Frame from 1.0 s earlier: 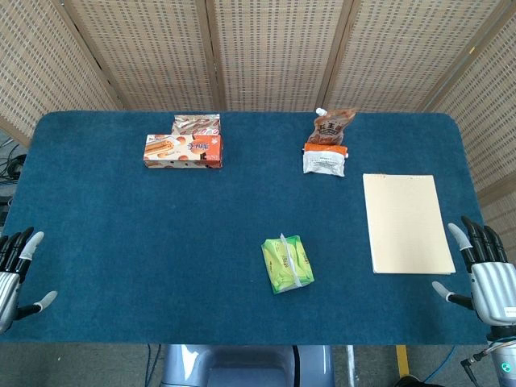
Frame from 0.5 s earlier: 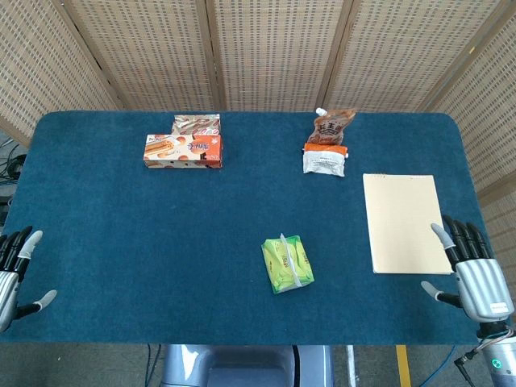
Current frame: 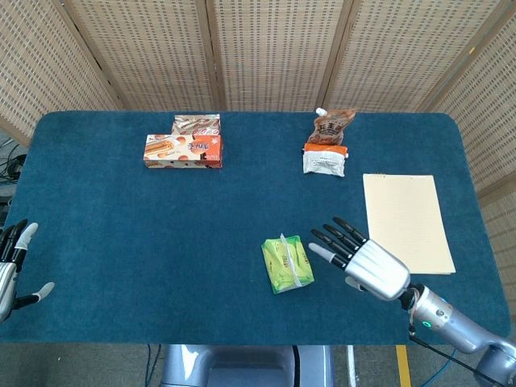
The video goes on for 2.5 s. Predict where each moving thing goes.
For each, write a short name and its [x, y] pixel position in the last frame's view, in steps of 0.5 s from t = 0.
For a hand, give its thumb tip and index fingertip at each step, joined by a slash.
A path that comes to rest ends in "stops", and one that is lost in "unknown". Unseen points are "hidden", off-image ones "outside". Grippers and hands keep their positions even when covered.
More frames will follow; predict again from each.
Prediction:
white tissue sheet: [290, 260] [290, 261] [292, 262] [296, 263] [298, 252] [300, 223]
right robot hand: [347, 279]/[310, 245] [303, 271]/[281, 257] [294, 264]/[286, 259] [296, 258]/[288, 254] [304, 234]/[296, 219] [318, 205]/[314, 177]

